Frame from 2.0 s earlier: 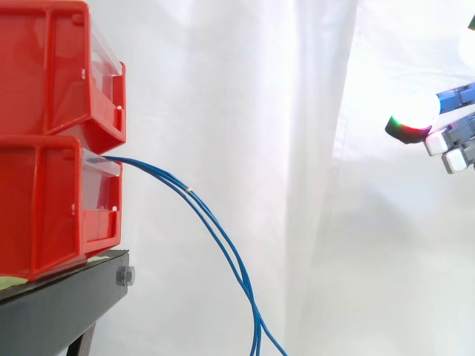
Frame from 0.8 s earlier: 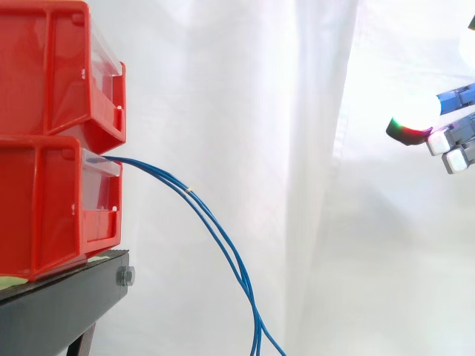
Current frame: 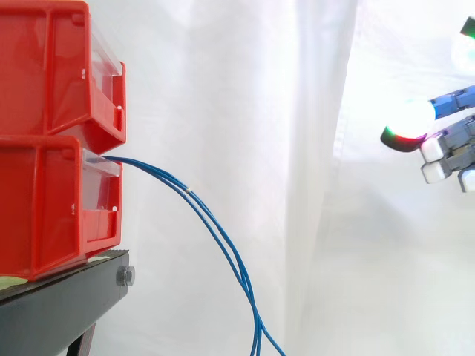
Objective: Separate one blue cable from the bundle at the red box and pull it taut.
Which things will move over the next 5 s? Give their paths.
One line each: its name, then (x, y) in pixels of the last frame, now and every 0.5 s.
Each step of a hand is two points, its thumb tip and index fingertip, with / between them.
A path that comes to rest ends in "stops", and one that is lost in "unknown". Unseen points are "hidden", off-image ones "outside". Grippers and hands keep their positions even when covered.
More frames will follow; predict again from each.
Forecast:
five-fingered robot hand: (459, 61)/(400, 115) (367, 102)/(308, 151) (267, 151)/(214, 192) (246, 174)/(190, 216) (242, 203)/(178, 245) (238, 202)/(167, 247) (240, 194)/(165, 242) (238, 216)/(158, 267) (232, 220)/(155, 271) (226, 199)/(157, 246) (220, 178)/(164, 218)

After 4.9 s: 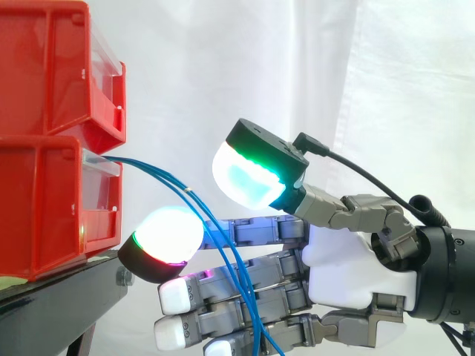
blue cable: (211, 220) (211, 220) (213, 220) (221, 216) (230, 211) (228, 214) (224, 215) (214, 219) (223, 214) (226, 212) (231, 211)
blue cable with yellow tag: (215, 222) (215, 222) (216, 222) (223, 218) (231, 214) (230, 215) (225, 216) (217, 219) (220, 215) (219, 215) (213, 221)
blue cable: (207, 225) (207, 225) (213, 222) (228, 215) (242, 208) (240, 207) (232, 211) (220, 220) (228, 217) (231, 216) (240, 212)
five-fingered robot hand: (220, 177)/(163, 218) (220, 180)/(165, 217) (217, 188)/(171, 210) (211, 176)/(171, 193) (205, 165)/(171, 177) (204, 145)/(168, 178) (202, 150)/(166, 183) (200, 161)/(166, 194) (194, 165)/(167, 182) (193, 167)/(166, 177) (206, 165)/(173, 177)

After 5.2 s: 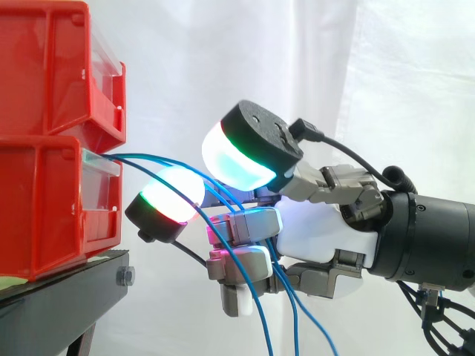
blue cable: (233, 211) (243, 205) (240, 205) (245, 206) (248, 203) (249, 202) (249, 202) (247, 202) (238, 212) (229, 222) (251, 213)
blue cable with yellow tag: (210, 223) (211, 224) (202, 231) (189, 239) (186, 240) (175, 243) (161, 245) (164, 248) (170, 249) (177, 250) (177, 250)
blue cable: (243, 211) (264, 205) (250, 202) (249, 204) (264, 197) (230, 209) (157, 243) (194, 237) (199, 237) (203, 237) (203, 238)
five-fingered robot hand: (212, 164)/(176, 177) (183, 142)/(176, 165) (186, 156)/(177, 171) (196, 160)/(181, 169) (194, 138)/(184, 163) (198, 163)/(176, 160) (208, 161)/(165, 156) (201, 106)/(170, 156) (203, 145)/(173, 196) (204, 183)/(175, 236) (210, 165)/(183, 214)

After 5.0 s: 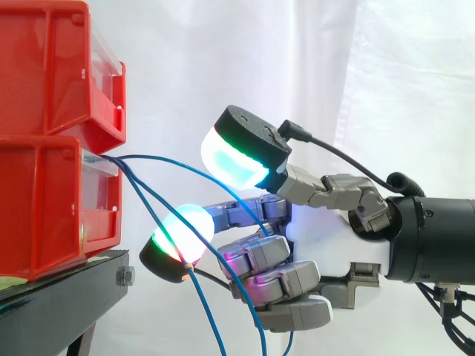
blue cable: (251, 213) (259, 205) (264, 197) (268, 189) (270, 187) (271, 191) (270, 191) (272, 188) (272, 194) (272, 191) (270, 184)
five-fingered robot hand: (210, 165)/(183, 214) (211, 152)/(185, 193) (214, 155)/(195, 184) (218, 159)/(205, 174) (218, 162)/(209, 172) (215, 159)/(210, 174) (217, 162)/(211, 174) (217, 136)/(210, 171) (222, 146)/(216, 178) (226, 145)/(217, 174) (223, 148)/(214, 163)

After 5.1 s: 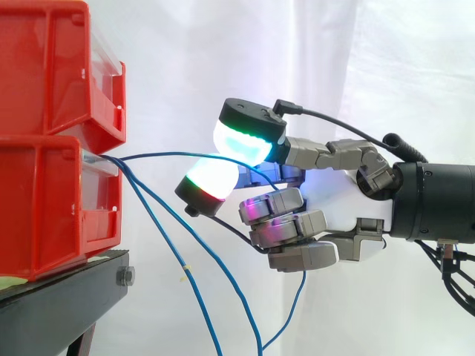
blue cable: (270, 182) (271, 182) (269, 183) (268, 184) (269, 186) (269, 188) (270, 186) (269, 187) (269, 187) (269, 189) (267, 193)
five-fingered robot hand: (222, 149)/(214, 161) (221, 126)/(210, 163) (217, 140)/(210, 161) (216, 146)/(209, 160) (216, 146)/(209, 161) (217, 147)/(209, 162) (218, 140)/(211, 162) (216, 142)/(215, 162) (216, 139)/(216, 161) (216, 140)/(217, 166) (215, 152)/(217, 175)

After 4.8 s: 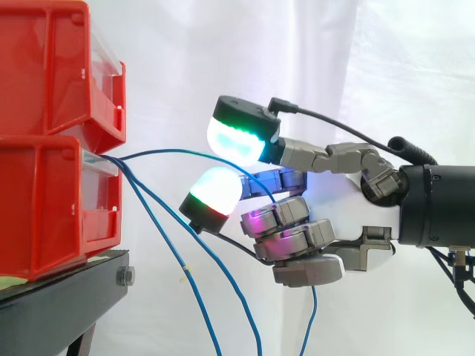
blue cable: (268, 192) (266, 194) (274, 190) (272, 192) (269, 195) (273, 205) (283, 221) (289, 200) (292, 177) (294, 161) (295, 145)
blue cable with yellow tag: (175, 250) (175, 250) (175, 250) (175, 250) (175, 250) (167, 250) (127, 249) (89, 245) (102, 250) stops
blue cable: (199, 239) (199, 239) (199, 239) (198, 239) (197, 240) (194, 241) (166, 248) (91, 248) (132, 242) (120, 245) (108, 248)
five-fingered robot hand: (215, 148)/(217, 174) (215, 159)/(217, 175) (217, 138)/(213, 172) (217, 148)/(212, 173) (216, 160)/(213, 175) (231, 177)/(228, 189) (295, 218)/(293, 230) (412, 226)/(409, 238) (445, 214)/(439, 225) (435, 188)/(428, 199) (425, 162)/(416, 173)

